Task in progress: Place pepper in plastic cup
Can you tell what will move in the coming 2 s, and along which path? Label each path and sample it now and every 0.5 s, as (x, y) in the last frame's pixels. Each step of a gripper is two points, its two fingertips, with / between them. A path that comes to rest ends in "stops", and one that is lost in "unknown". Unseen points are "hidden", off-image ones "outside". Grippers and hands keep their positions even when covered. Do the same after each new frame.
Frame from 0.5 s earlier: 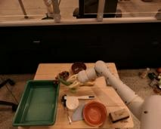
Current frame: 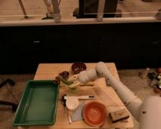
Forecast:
green pepper: (65, 81) (67, 81) (68, 81) (69, 81) (70, 84)
robot's right gripper: (69, 84)/(68, 83) (70, 83)/(70, 82) (71, 83)/(71, 82) (73, 87)/(71, 79) (75, 90)/(72, 75)

